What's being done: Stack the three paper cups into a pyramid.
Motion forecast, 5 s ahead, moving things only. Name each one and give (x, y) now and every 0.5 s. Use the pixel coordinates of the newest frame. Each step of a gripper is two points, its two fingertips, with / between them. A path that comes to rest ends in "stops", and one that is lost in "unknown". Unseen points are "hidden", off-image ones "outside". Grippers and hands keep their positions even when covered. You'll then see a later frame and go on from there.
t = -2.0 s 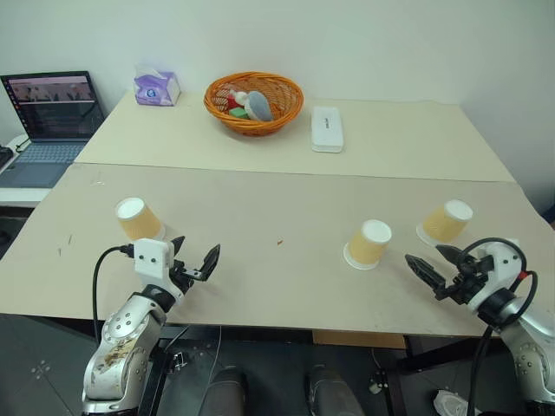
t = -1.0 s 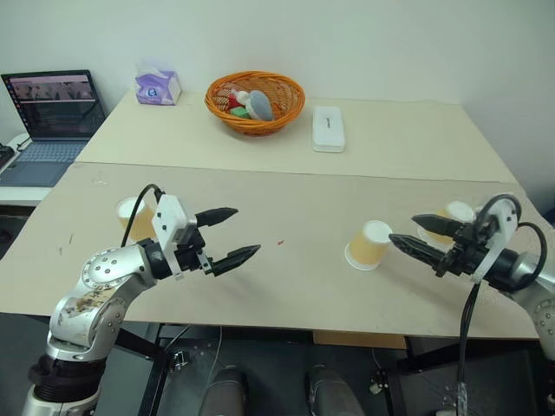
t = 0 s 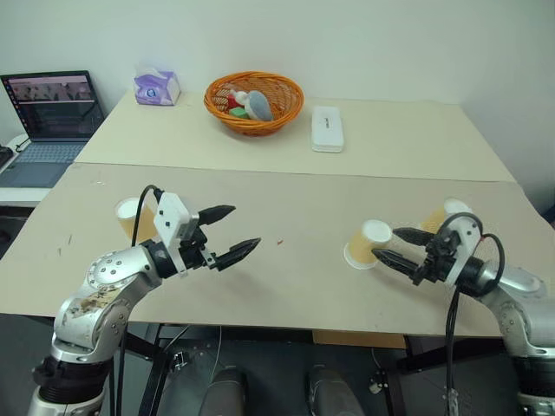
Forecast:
yellow paper cup: (368, 244) (368, 242) (336, 219) (281, 215) (253, 229) stops
left gripper: (236, 207)/(261, 238) (232, 225)/(255, 255) (193, 232)/(219, 255) (190, 235)/(218, 257) (189, 236)/(218, 257) (192, 235)/(220, 257) (202, 234)/(229, 257) (222, 233)/(245, 259) (245, 232)/(265, 263) (267, 231)/(284, 268) (273, 225)/(290, 263)
right gripper: (392, 231)/(371, 250) (387, 226)/(365, 243) (354, 204)/(335, 218) (296, 197)/(281, 215) (263, 209)/(251, 231) (260, 205)/(249, 228) (326, 188)/(310, 208) (388, 181)/(364, 198) (436, 197)/(406, 209) (484, 213)/(448, 221) (482, 208)/(447, 214)

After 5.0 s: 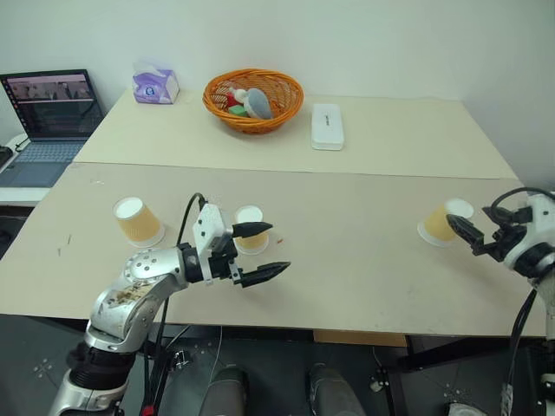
yellow paper cup: (444, 223) (447, 222) (441, 209) (346, 207) (293, 234) (287, 233) (284, 231) (282, 228) stops
left gripper: (273, 225)/(290, 263) (271, 219)/(290, 256) (248, 225)/(268, 257) (210, 210)/(235, 235) (204, 218)/(231, 242) (206, 217)/(234, 241) (206, 216)/(234, 239) (206, 215)/(235, 237) (203, 211)/(232, 233) (186, 200)/(214, 213) (121, 192)/(155, 182)
right gripper: (482, 208)/(447, 214) (477, 211)/(441, 216) (468, 196)/(440, 199) (366, 184)/(348, 203) (304, 208)/(294, 234) (296, 207)/(287, 233) (293, 207)/(284, 231) (291, 203)/(281, 228) (297, 202)/(289, 230) (330, 198)/(326, 223) (343, 189)/(335, 214)

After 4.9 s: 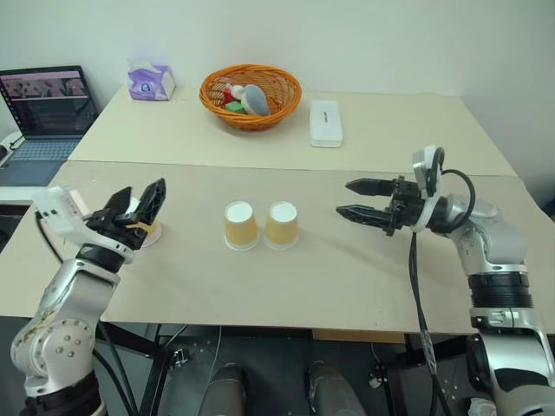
yellow paper cup: (140, 221) (140, 221) (140, 221) (140, 221) (141, 212) (140, 177) (222, 153) (257, 166) (260, 185) (262, 187) (262, 189)
left gripper: (131, 186)/(163, 178) (82, 217)/(122, 201) (93, 210)/(132, 197) (113, 206)/(154, 198) (112, 198)/(151, 191) (110, 161)/(146, 155) (200, 123)/(227, 135) (243, 132)/(263, 150) (250, 152)/(267, 169) (253, 155)/(270, 172) (250, 138)/(270, 155)
right gripper: (345, 185)/(336, 209) (336, 205)/(330, 232) (336, 203)/(330, 231) (336, 203)/(330, 231) (339, 204)/(331, 230) (339, 203)/(331, 230) (343, 203)/(334, 231) (346, 205)/(336, 231) stops

